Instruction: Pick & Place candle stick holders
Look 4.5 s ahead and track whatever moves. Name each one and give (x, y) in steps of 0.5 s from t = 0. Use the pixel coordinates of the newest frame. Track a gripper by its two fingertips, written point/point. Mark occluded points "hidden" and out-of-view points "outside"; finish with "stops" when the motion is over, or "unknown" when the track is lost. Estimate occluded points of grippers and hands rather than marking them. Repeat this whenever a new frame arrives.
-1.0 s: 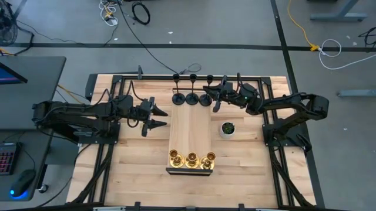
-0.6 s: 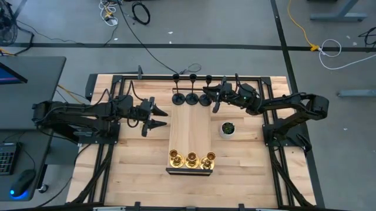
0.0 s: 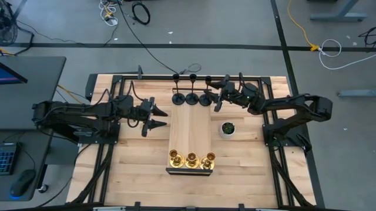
robot's left gripper: (169, 116)/(167, 124) (168, 115)/(167, 123) (154, 104)/(155, 112) (145, 108)/(145, 115) (148, 112)/(148, 120) stops
robot's right gripper: (203, 91)/(206, 84) (213, 90)/(216, 82) (223, 113)/(223, 105) (230, 114)/(231, 106) (232, 117)/(234, 109) (231, 120)/(233, 113) stops

